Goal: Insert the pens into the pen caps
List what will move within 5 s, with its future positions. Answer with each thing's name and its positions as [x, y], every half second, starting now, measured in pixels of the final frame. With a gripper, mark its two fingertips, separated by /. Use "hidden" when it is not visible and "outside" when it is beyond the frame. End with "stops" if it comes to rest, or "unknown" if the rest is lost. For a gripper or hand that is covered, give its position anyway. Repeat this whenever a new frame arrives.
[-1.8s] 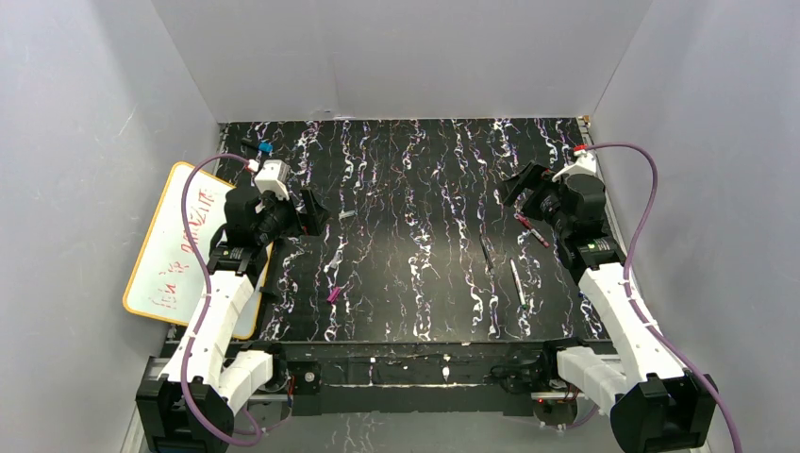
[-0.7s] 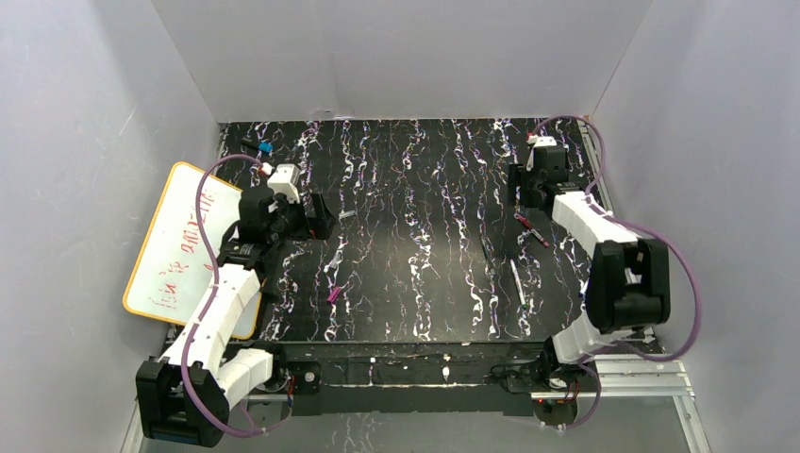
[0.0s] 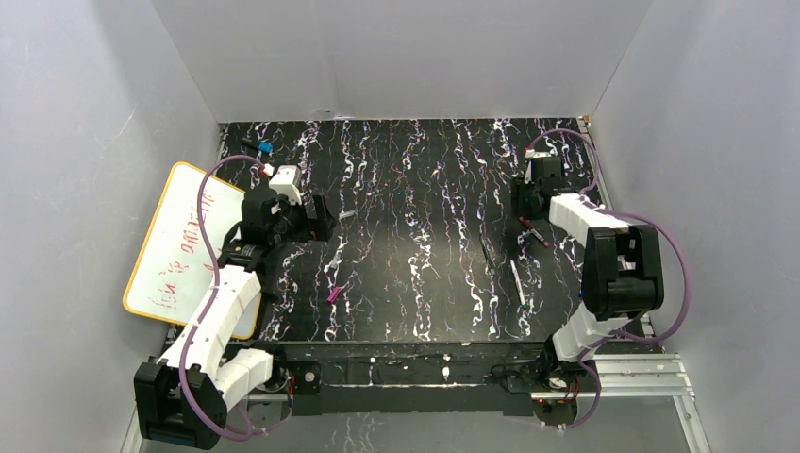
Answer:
red pen: [531, 230] [531, 230] [524, 235] [505, 207] [455, 194] [401, 203] [383, 204] [379, 203] [381, 207] [384, 211] [384, 218]
robot's left gripper: [305, 220]/[337, 220] [305, 221]/[337, 221] [305, 221]/[337, 221] [312, 221]/[343, 223] [349, 220]/[370, 232] [390, 221]/[400, 238] [395, 217]/[401, 231] [398, 221]/[399, 224] [397, 221]/[397, 221] [398, 228]/[398, 229] [398, 231]/[398, 232]
robot's right gripper: [514, 212]/[535, 213] [515, 225]/[535, 226] [525, 225]/[525, 225] [525, 225]/[525, 225] [524, 170]/[524, 170] [424, 182]/[424, 182] [387, 191]/[388, 191] [378, 188]/[378, 187] [378, 187]/[378, 187] [385, 195]/[385, 195] [384, 199]/[394, 192]

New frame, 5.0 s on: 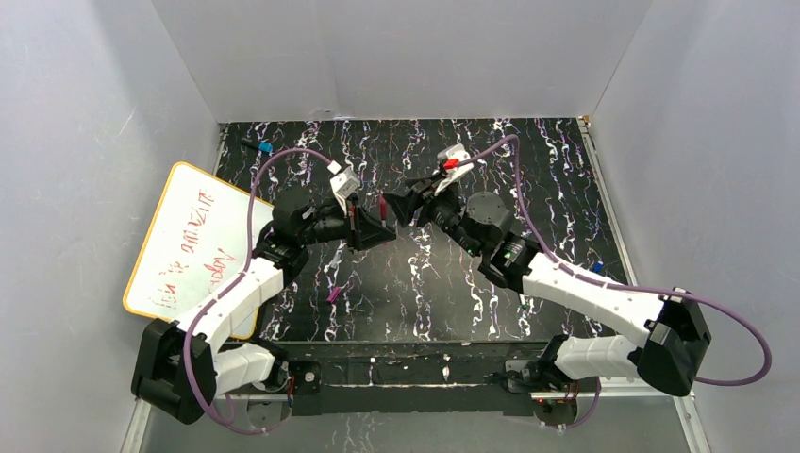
red pen: [384, 219] [352, 207] [321, 195] stops
clear pen cap: hidden hidden [348, 214] [348, 214] hidden hidden hidden [362, 208] stops
robot's left gripper: [396, 236]/[396, 236] [351, 211]/[352, 211] [331, 203]/[332, 203] stops
robot's right gripper: [385, 191]/[407, 179] [416, 183]/[443, 174] [349, 184]/[372, 174] [346, 216]/[365, 202] [337, 217]/[353, 200] [342, 211]/[345, 208] [351, 214]/[351, 214] [367, 214]/[375, 207] [349, 195]/[373, 191] [355, 178]/[370, 193] [360, 195]/[367, 207]

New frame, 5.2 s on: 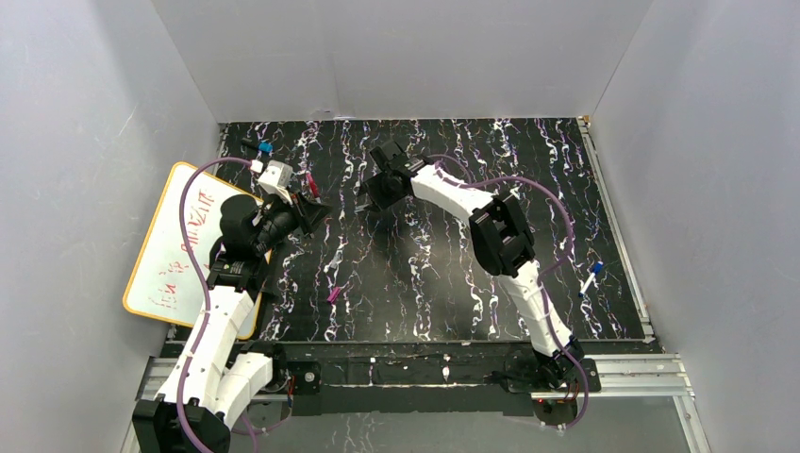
robot's right gripper: [360, 195]/[366, 207] [362, 199]/[367, 211] [362, 203]/[364, 209] [361, 206]/[361, 206] [358, 198]/[359, 200] [360, 177]/[370, 182] [340, 203]/[353, 196] [342, 190]/[355, 182] [347, 199]/[359, 191] [369, 231]/[381, 222] [352, 212]/[366, 205]

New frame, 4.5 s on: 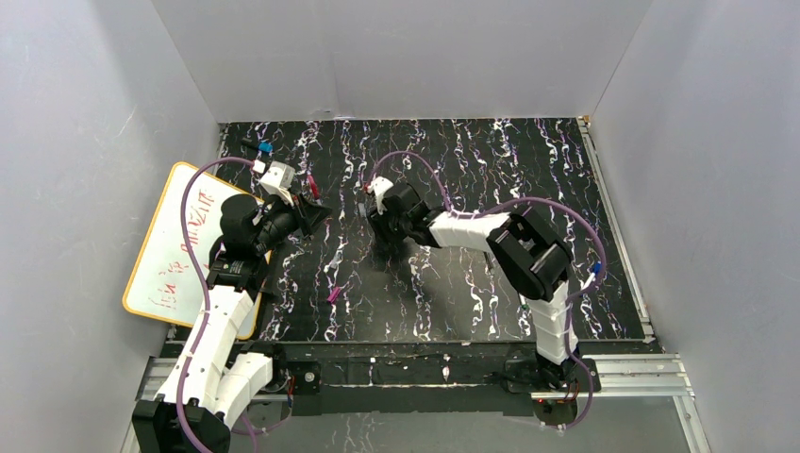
red pen: [316, 198] [316, 198] [316, 198] [316, 198] [316, 198] [324, 202] [339, 212] [349, 218] [362, 226] stops
clear pen cap: [362, 210] hidden hidden hidden hidden hidden [394, 161] [379, 167] [359, 180] stops
robot's left gripper: [331, 208]/[332, 209] [331, 208]/[332, 209] [331, 208]/[331, 208] [331, 208]/[331, 208] [331, 208]/[331, 208] [332, 209]/[333, 209] [356, 223]/[357, 223] [372, 232]/[372, 233] [382, 242]/[382, 243] stops
robot's right gripper: [376, 238]/[388, 228] [350, 208]/[364, 202] [356, 212]/[370, 205] [356, 207]/[364, 203] [361, 205]/[366, 203] [381, 213]/[386, 210] [390, 160]/[396, 158] [377, 160]/[381, 158] [355, 175]/[357, 172] stops

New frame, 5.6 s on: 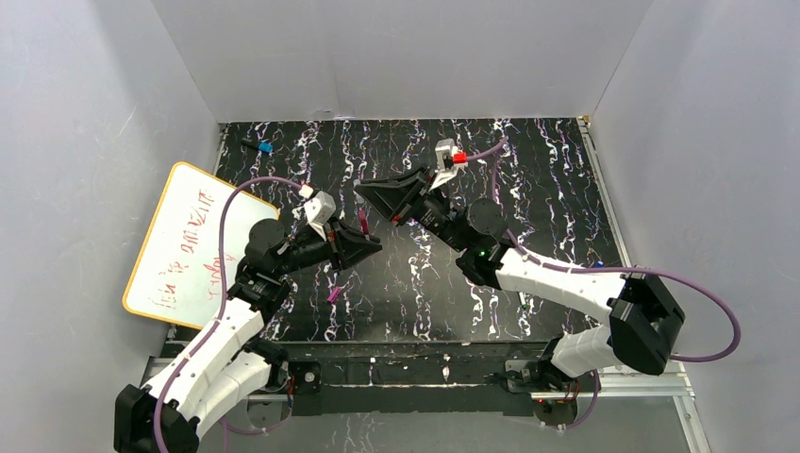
clear pen cap: [358, 191] [356, 193] [360, 195] [360, 196] [359, 198] [359, 198] [358, 196] [359, 197] [363, 204] [367, 209] [370, 208]
robot's right gripper: [357, 184]/[360, 181] [355, 186]/[357, 183] [359, 189]/[362, 186] [358, 190]/[361, 187] [359, 194]/[362, 191] [358, 193]/[360, 189] [356, 189]/[359, 186] [356, 191]/[359, 187] [357, 196]/[360, 193] [362, 201]/[365, 198] [368, 203]/[371, 200]

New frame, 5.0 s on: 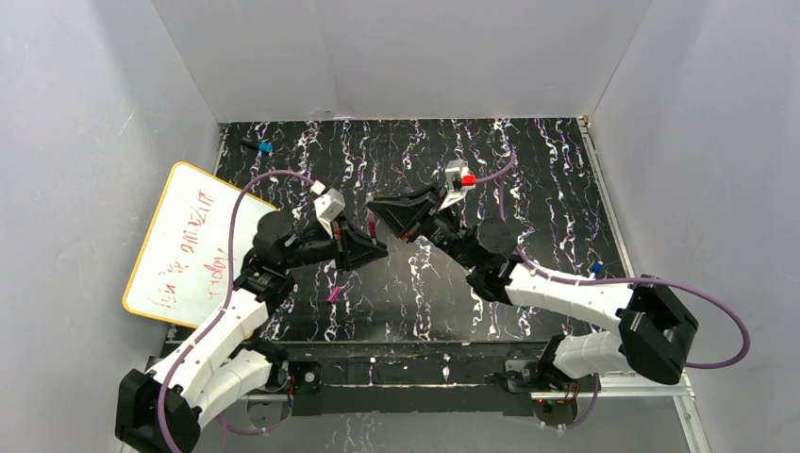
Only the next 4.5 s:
robot's right gripper: [369, 202]/[372, 198] [376, 203]/[379, 200] [378, 210]/[381, 206] [373, 225]/[383, 213] [367, 218]/[379, 203] [353, 213]/[363, 200] [358, 205]/[360, 202] [357, 206]/[360, 202] [360, 214]/[363, 210] [362, 214]/[364, 211]

